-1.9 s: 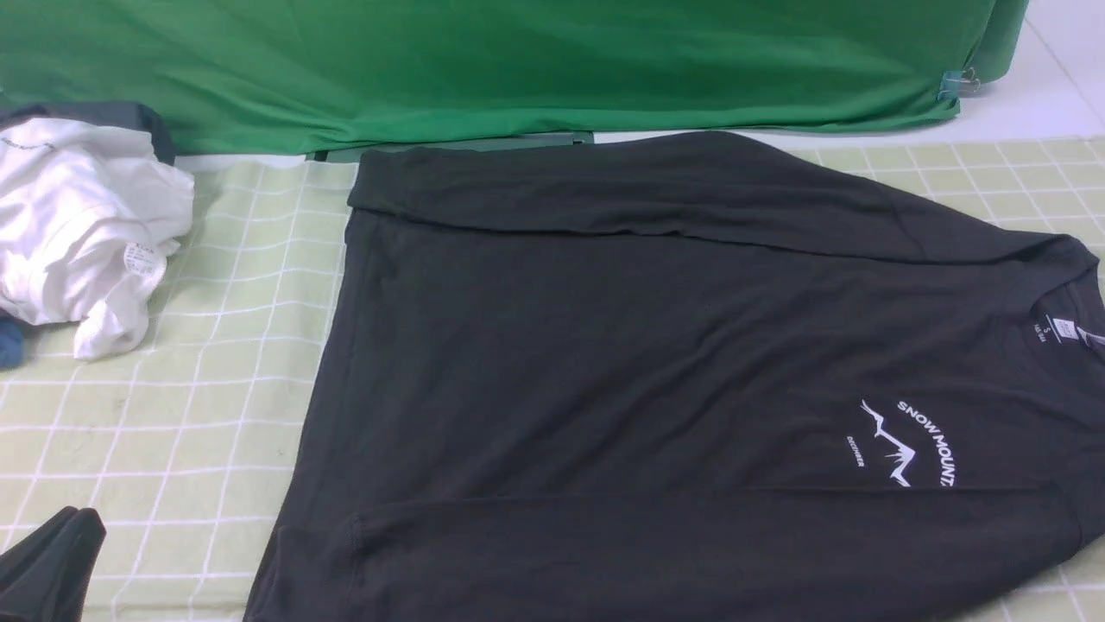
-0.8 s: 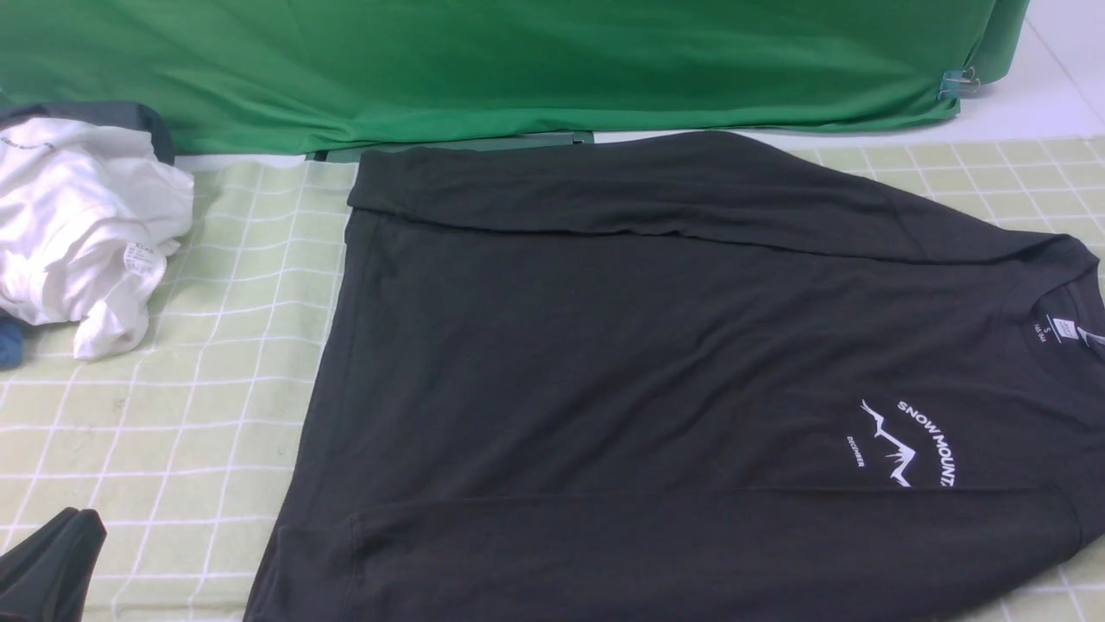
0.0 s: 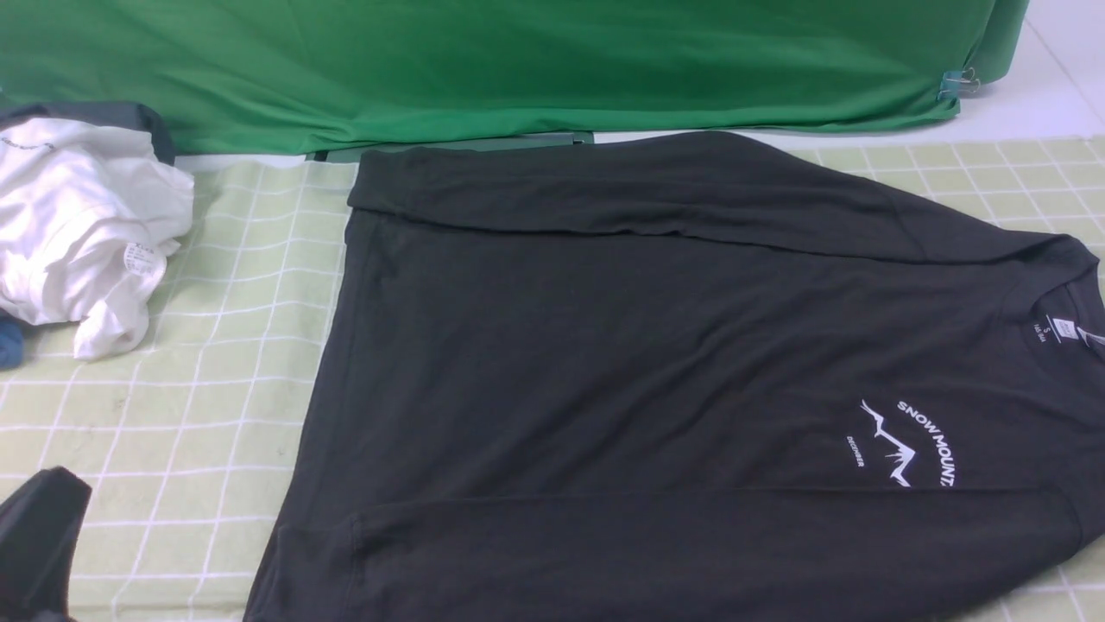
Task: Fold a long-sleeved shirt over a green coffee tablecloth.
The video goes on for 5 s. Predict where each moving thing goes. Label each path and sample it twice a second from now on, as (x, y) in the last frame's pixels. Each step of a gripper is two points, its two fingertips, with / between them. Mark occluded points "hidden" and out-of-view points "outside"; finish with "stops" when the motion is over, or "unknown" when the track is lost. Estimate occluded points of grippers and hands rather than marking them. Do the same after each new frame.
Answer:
robot's left gripper: (60, 487)/(63, 487) (3, 450)/(3, 449) outside (266, 568)/(272, 566) (274, 544)/(315, 534) (277, 544)/(315, 534) (297, 547)/(319, 541) (302, 485)/(307, 484) (285, 528)/(295, 525) (274, 521)/(316, 509) (301, 505)/(304, 505)
robot's right gripper: outside outside outside outside (1103, 404)/outside (1098, 399)/outside (1093, 392)/outside stops

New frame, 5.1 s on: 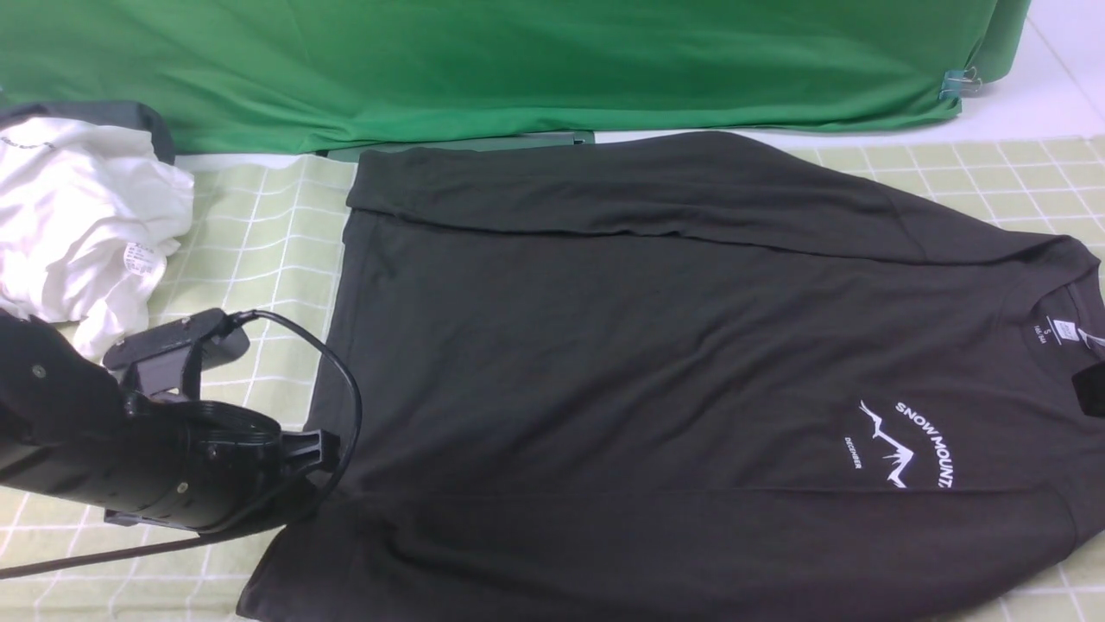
black long-sleeved shirt: (691, 394) (691, 394) (691, 394) (691, 394) (691, 394) (691, 394) (690, 393) (685, 391) (672, 385) stops
robot's left gripper: (302, 503)/(305, 502) (288, 504)/(322, 492) (301, 531)/(331, 522) (325, 509)/(330, 507) (290, 507)/(337, 495) (296, 520)/(323, 514) (323, 539)/(326, 538) (314, 460)/(317, 460) (299, 232)/(302, 232) (349, 224)/(351, 224) (329, 261)/(331, 260)

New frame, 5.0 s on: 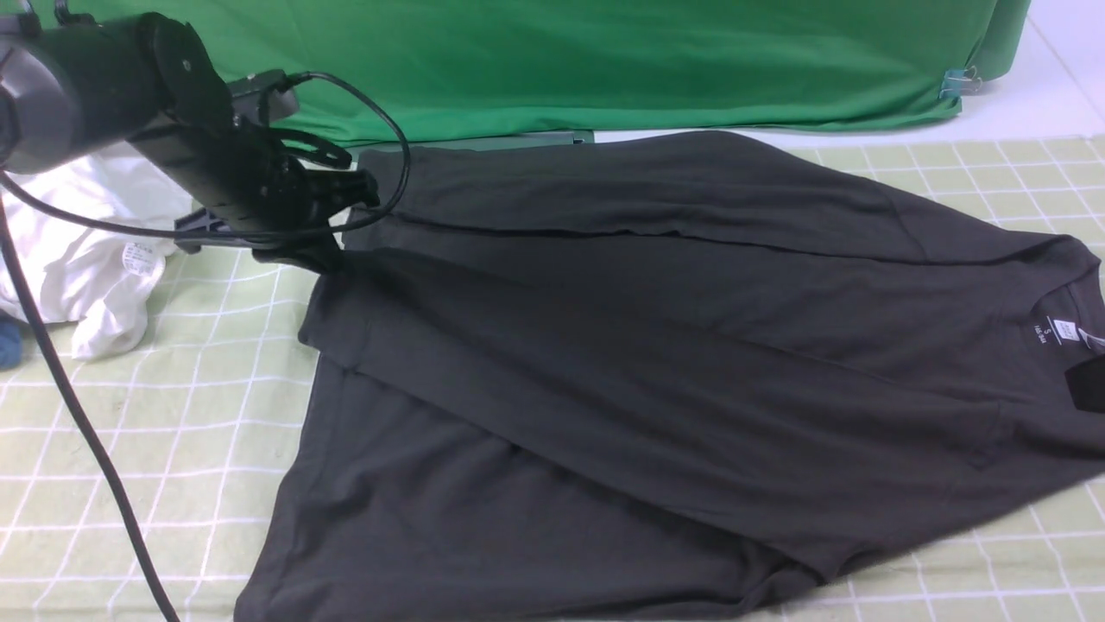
robot's left gripper: (329, 261)/(331, 260) (305, 174)/(343, 161) (405, 234)/(430, 213) (396, 213)/(415, 188) (399, 207)/(402, 202) (405, 123)/(407, 121) (361, 234)/(364, 233) (358, 340)/(362, 338) (230, 311)/(285, 292) (241, 350)/(303, 333) (247, 615)/(314, 613)

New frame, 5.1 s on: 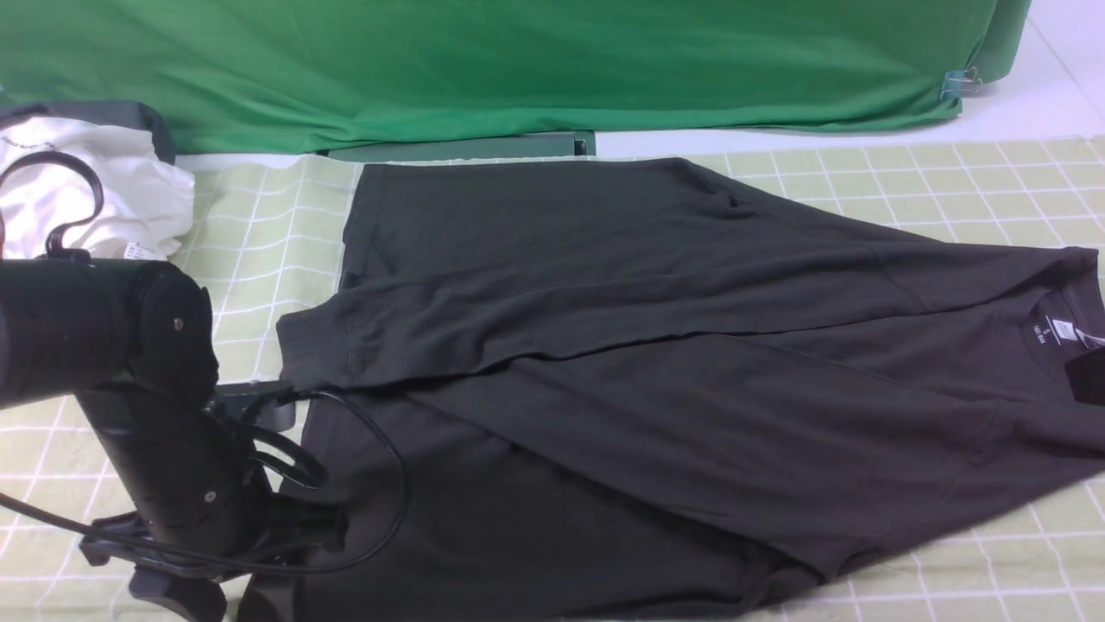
black long-sleeved shirt: (663, 394) (663, 394) (663, 396) (663, 398) (664, 408) (668, 431) (678, 444) (689, 421) (680, 370) (677, 343) (677, 322)
robot's left gripper: (224, 619)/(292, 617) (261, 614)/(307, 610) (229, 599)/(232, 599) (242, 596)/(245, 596) (241, 598)/(244, 599) (210, 617)/(214, 617) outside (261, 435)/(264, 434) (322, 274)/(324, 273) (348, 246)/(350, 245) (348, 236)/(350, 235)
robot's right gripper: (1079, 372)/outside (1078, 380)/outside (884, 554)/(907, 525) (785, 600)/(807, 542) (795, 578)/(797, 572) outside outside (801, 485)/(805, 480) (744, 276)/(748, 273) (739, 236)/(743, 234) (730, 222)/(734, 220)

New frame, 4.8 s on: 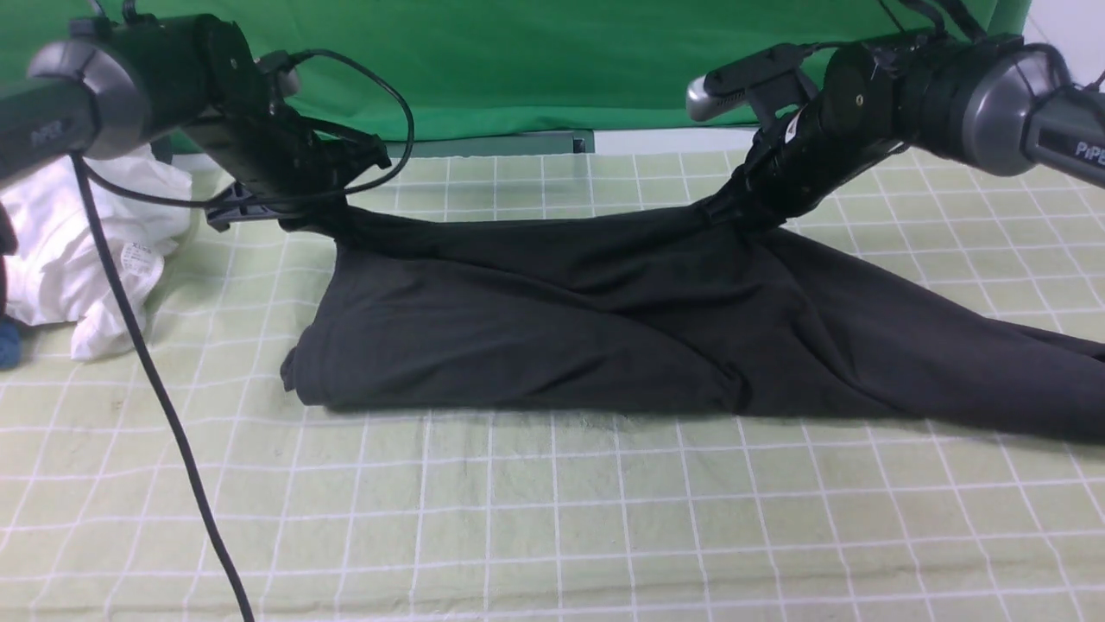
robot's left gripper: (340, 227)/(342, 226) (353, 214)/(360, 211) (349, 146)/(388, 136) (472, 292)/(473, 292) (453, 155)/(454, 155) (384, 138)/(386, 138) (395, 139)/(397, 139) (407, 140)/(408, 140) stops
robot's right gripper: (737, 216)/(741, 214) (720, 219)/(737, 211) (768, 100)/(789, 89) (788, 137)/(789, 136) (806, 146)/(807, 146) (1095, 244)/(1096, 244) (1097, 386)/outside (1078, 421)/outside (1091, 424)/outside outside outside

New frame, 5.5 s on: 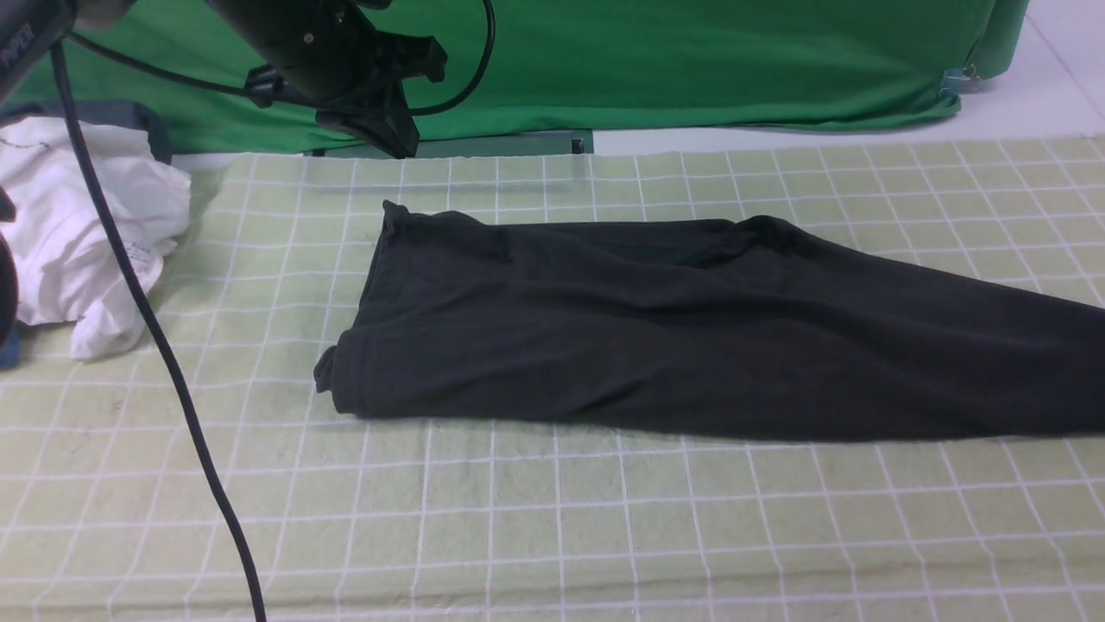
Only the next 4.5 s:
black long-sleeved shirt: (704, 332) (704, 332) (704, 332) (704, 332) (718, 331) (753, 331) (787, 330) (808, 330) (810, 306) (716, 308)
robot's left gripper: (407, 144)/(408, 144) (410, 151)/(412, 151) (415, 151)/(416, 150) (415, 150)/(416, 150) (415, 150)/(417, 150) (410, 149)/(411, 149) (393, 212)/(394, 211) (556, 369)/(558, 369) (475, 401)/(477, 401) (375, 259)/(376, 259)
robot's right gripper: outside (864, 276)/(867, 276) (812, 194)/(812, 194) outside outside outside outside outside outside (677, 127)/(681, 127)

